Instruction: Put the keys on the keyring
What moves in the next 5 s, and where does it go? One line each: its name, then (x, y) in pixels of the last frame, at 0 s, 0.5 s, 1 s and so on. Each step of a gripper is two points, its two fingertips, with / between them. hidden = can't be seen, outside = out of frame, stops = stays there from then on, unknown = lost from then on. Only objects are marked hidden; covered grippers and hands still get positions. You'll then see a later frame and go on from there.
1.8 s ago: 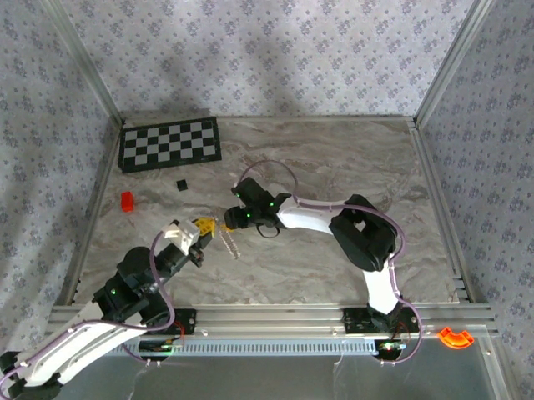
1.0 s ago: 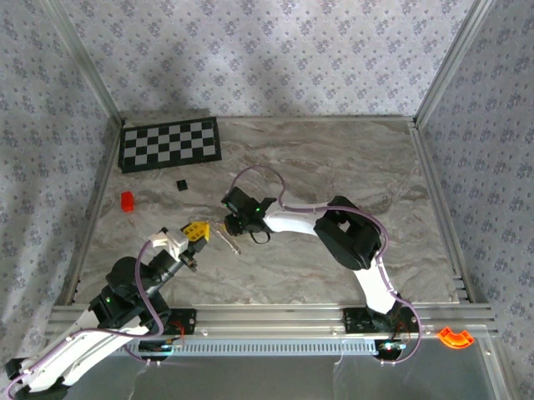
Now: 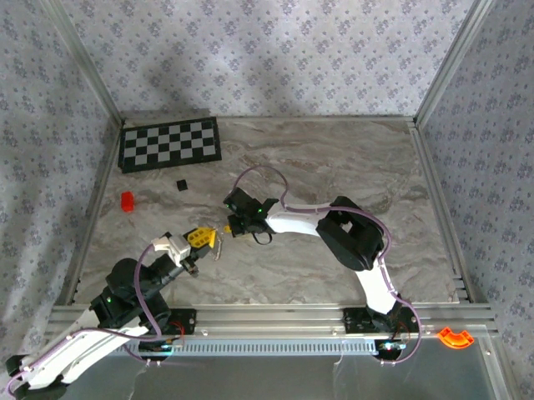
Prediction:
metal keyring with chain: (217, 242) (222, 245) (226, 247) (230, 248) (234, 248) (239, 248) stops
key with yellow tag: (229, 229) (251, 242) (277, 259) (290, 267) (292, 269) (294, 271) (295, 271) (295, 271) (295, 271) (295, 272) (301, 274)
robot's left gripper: (214, 230)/(214, 230) (215, 232)/(216, 232) (220, 233)/(220, 233) (231, 234)/(231, 234) stops
robot's right gripper: (238, 225)/(239, 224) (247, 226)/(247, 226) (276, 251)/(277, 251) (297, 262)/(297, 262) (294, 261)/(301, 258) (296, 261)/(305, 257) (295, 262)/(303, 260) (294, 259)/(299, 258) (294, 261)/(300, 259) (298, 262)/(299, 262) (304, 262)/(304, 262)

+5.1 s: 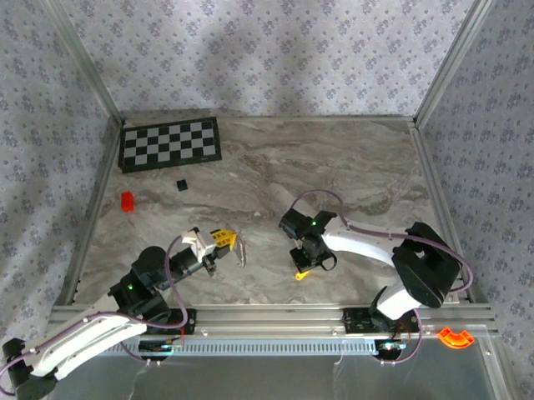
robot's right gripper: (307, 265)/(307, 265) (311, 272)/(313, 270) (302, 264)/(318, 258) (307, 269)/(323, 266) (305, 268)/(315, 265) (306, 271)/(315, 268) (310, 272)/(315, 270) (311, 273)/(315, 272) (309, 271)/(313, 270) (310, 269)/(310, 269) (312, 275)/(312, 275)

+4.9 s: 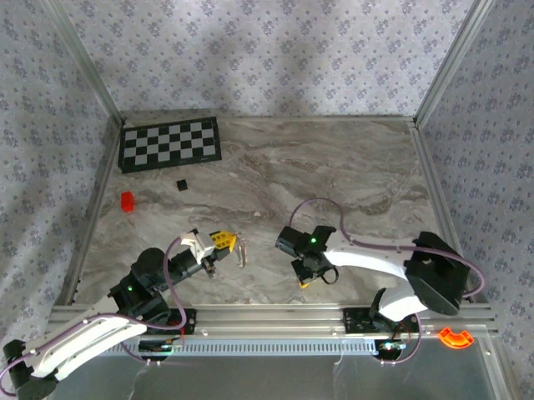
metal keyring with chain: (241, 250) (241, 250) (244, 249) (246, 249) (245, 249) (244, 250) (244, 250) (245, 249) (245, 250) (247, 253) (254, 259)
key with yellow tag: (306, 283) (308, 284) (308, 284) (307, 285) (307, 285) (306, 284) (306, 284) (307, 284) (305, 276) (301, 268) (292, 269)
robot's right gripper: (311, 272)/(311, 272) (313, 277)/(313, 276) (307, 274)/(318, 269) (309, 277)/(318, 274) (309, 275)/(315, 274) (311, 276)/(315, 275) (312, 277)/(315, 276) (314, 277)/(316, 276) (314, 270)/(314, 270) (300, 258)/(300, 258) (288, 260)/(288, 260)

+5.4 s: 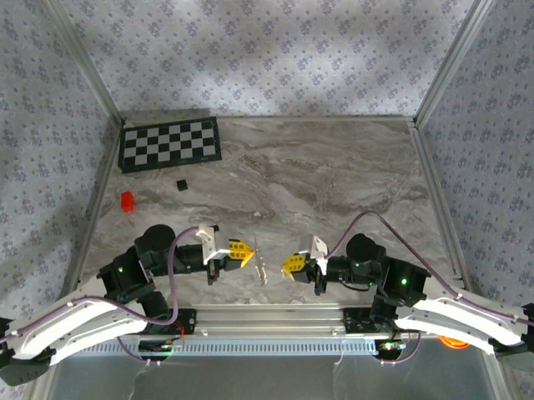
metal keyring with chain: (260, 264) (262, 270) (264, 274) (267, 272) stops
robot's left gripper: (253, 251)/(253, 251) (256, 257)/(256, 257) (259, 257)/(259, 258) (262, 257)/(262, 257) stops

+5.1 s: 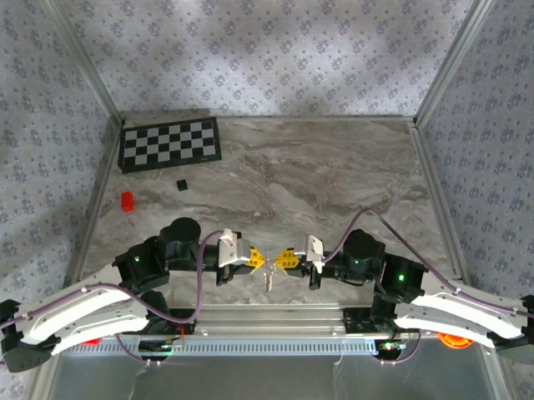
robot's left gripper: (263, 260)/(263, 260) (263, 260)/(263, 261) (263, 260)/(263, 260) (264, 259)/(264, 259) (265, 258)/(265, 258) (267, 256)/(267, 256) (268, 254)/(268, 254) (270, 251)/(270, 251) (273, 250)/(273, 250) (273, 251)/(273, 251) (270, 258)/(270, 258)
robot's right gripper: (276, 261)/(276, 261) (274, 263)/(274, 263) (274, 263)/(274, 262) (275, 263)/(275, 263) (275, 262)/(275, 262) (276, 261)/(276, 261) (278, 260)/(278, 260) (279, 258)/(279, 258) (281, 262)/(283, 256) (286, 262)/(289, 252) (290, 267)/(293, 254)

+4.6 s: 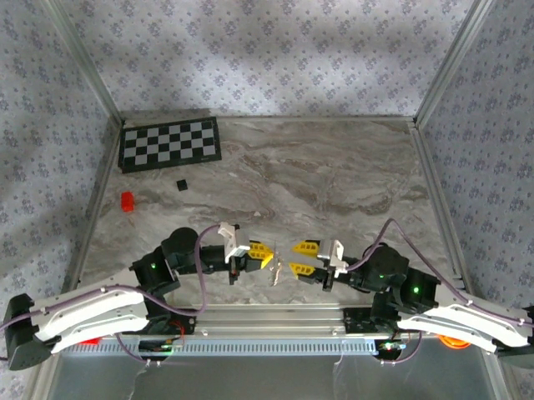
robot's left gripper: (272, 253)/(272, 253) (271, 258)/(271, 258) (273, 258)/(273, 259) (274, 259)/(274, 259) (274, 259)/(274, 259) (274, 258)/(274, 259) (260, 242)/(263, 252) (259, 242)/(262, 253) (261, 242)/(264, 252) (264, 247)/(265, 249) (264, 252)/(264, 252)
robot's right gripper: (288, 264)/(291, 251) (289, 265)/(292, 254) (284, 264)/(286, 254) (281, 266)/(283, 256) (280, 263)/(280, 261) (280, 263)/(280, 262) (286, 254)/(286, 254) (279, 248)/(280, 248) (274, 253)/(274, 253) stops

